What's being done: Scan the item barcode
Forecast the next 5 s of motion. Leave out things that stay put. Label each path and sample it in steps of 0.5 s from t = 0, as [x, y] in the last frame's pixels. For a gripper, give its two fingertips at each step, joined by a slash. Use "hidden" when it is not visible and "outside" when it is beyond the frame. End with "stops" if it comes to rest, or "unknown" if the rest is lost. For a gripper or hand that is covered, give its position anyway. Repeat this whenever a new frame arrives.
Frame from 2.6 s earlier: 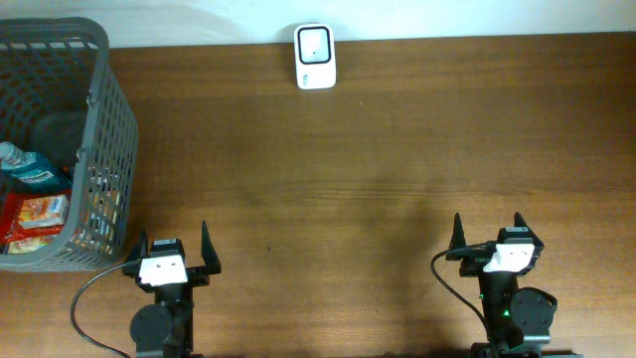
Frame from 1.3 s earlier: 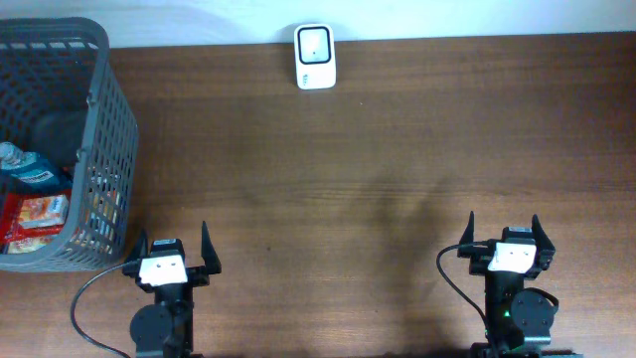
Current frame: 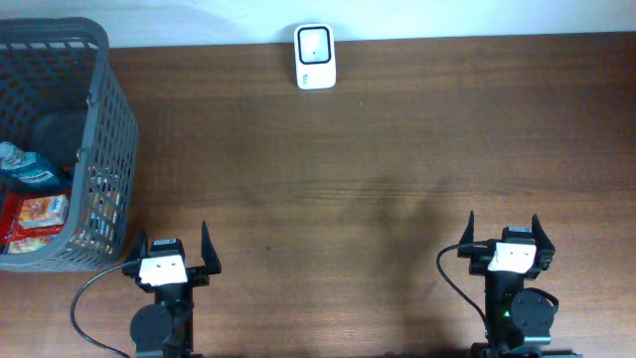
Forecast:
blue mouthwash bottle: [31, 168] [31, 168] [31, 168] hidden hidden [31, 168] [31, 168] [32, 167] [36, 110] [196, 70] [429, 135]
robot's left gripper: [146, 231]/[201, 223] [146, 231]/[201, 223] [146, 231]/[201, 223] [171, 208]/[234, 227] [143, 95]/[207, 106] outside [7, 188]/[17, 144] [31, 178]/[40, 149] [3, 149]/[8, 132] [200, 31]/[215, 14] [421, 120]/[438, 124]

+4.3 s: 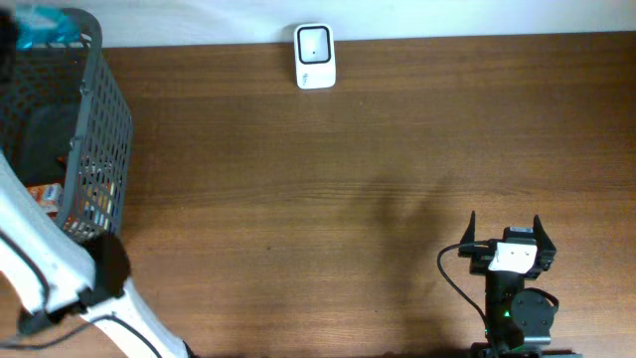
blue mouthwash bottle: [42, 27] [428, 134] stops
small orange tissue pack: [37, 201] [37, 201] [37, 201] [37, 201] [40, 201] [75, 96] [318, 142] [347, 184] stops
red candy bag: [32, 207] [32, 207] [32, 207] [32, 207] [32, 207] [32, 207] [32, 207] [32, 207] [32, 207] hidden [26, 167]
robot's left gripper: [11, 42]/[15, 19] [413, 97]/[430, 98] [412, 106]/[459, 115] [13, 87]/[57, 39] [27, 218]/[40, 173] [27, 174]/[29, 165] [309, 134]/[318, 131] [310, 113]/[362, 113] outside/[30, 71] [48, 220]/[72, 185] [46, 199]/[51, 191]

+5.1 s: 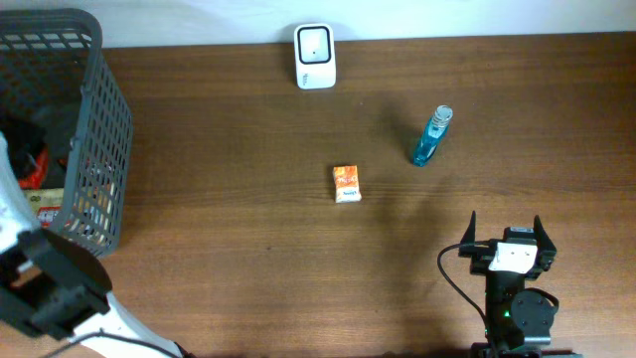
red candy bag: [26, 167] [263, 150] [375, 157] [379, 167] stops
yellow snack bag: [53, 214] [53, 214] [53, 214] [53, 214] [53, 214] [53, 214] [53, 214] [54, 214] [60, 192] [108, 96] [266, 171]
robot's left gripper: [34, 176]/[40, 167] [275, 89]/[285, 84] [365, 162]/[401, 168] [239, 106]/[295, 100] [35, 125]/[82, 76] outside/[16, 156] [37, 218]/[60, 177] [47, 217]/[67, 191] [62, 213]/[62, 213] outside [307, 154]/[307, 154]

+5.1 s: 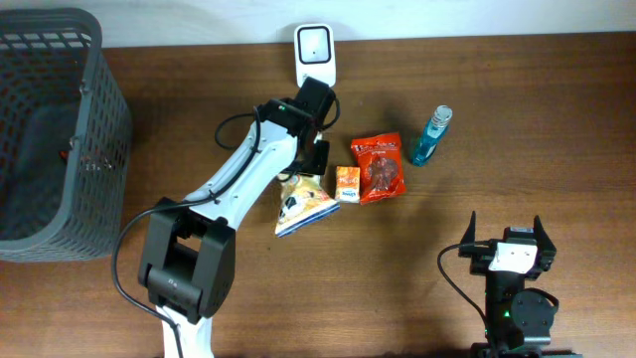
small black and red packet: [81, 159] hidden [81, 159] [80, 154] [75, 137] [169, 128] [332, 169] [331, 165] stops
robot's left gripper: [303, 167]/[306, 167] [134, 59]/[197, 38] [30, 161]/[50, 113] [87, 169]/[102, 141] [71, 163]/[71, 163] [230, 84]/[230, 84] [314, 155]/[355, 153] [219, 104]/[277, 94] [176, 104]/[231, 85] stops
robot's right gripper: [476, 212]/[532, 215] [476, 212]/[532, 215] [476, 212]/[532, 215] [476, 212]/[532, 215] [476, 212]/[532, 215] [476, 212]/[532, 215] [476, 212]/[532, 215] [476, 212]/[532, 215] [406, 246]/[448, 211] [421, 185]/[465, 145] [421, 111]/[468, 117]

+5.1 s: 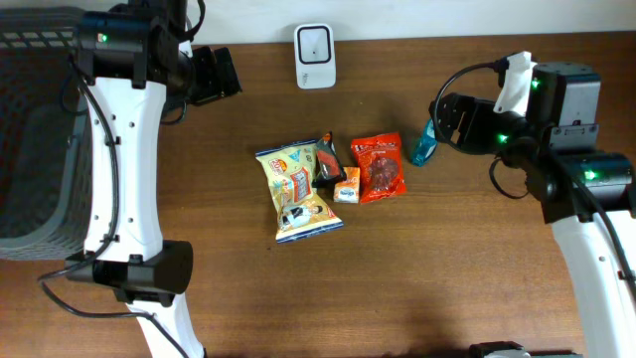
robot's right gripper: [430, 105]/[479, 113] [430, 100]/[459, 133] [446, 146]/[488, 184] [419, 152]/[459, 189] [423, 168]/[463, 205] [442, 174]/[479, 209] [419, 162]/[458, 200] [398, 162]/[435, 200] [451, 138]/[493, 176] [431, 100]/[461, 120] [432, 113]/[445, 117]

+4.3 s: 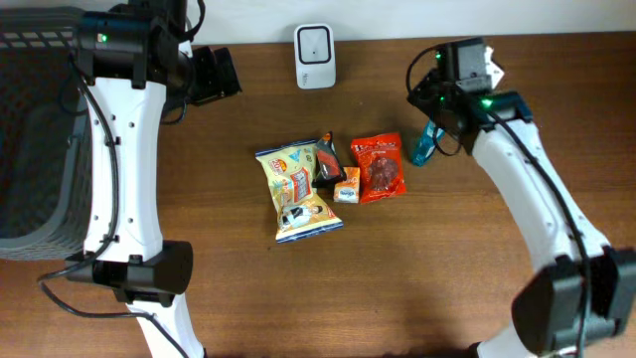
blue mouthwash bottle: [432, 137] [433, 141] [434, 146] [434, 149] [434, 149] [433, 147] [430, 138] [428, 134] [426, 128] [425, 123] [425, 123]
robot's right gripper: [423, 90]/[454, 115] [427, 111]/[452, 125] [422, 123]/[432, 120] [429, 108]/[473, 114] [425, 116]/[455, 143] [434, 122]/[449, 136] [426, 116]/[436, 118] [418, 114]/[449, 122] [426, 108]/[444, 115] [411, 103]/[457, 110] [401, 170]/[456, 174]

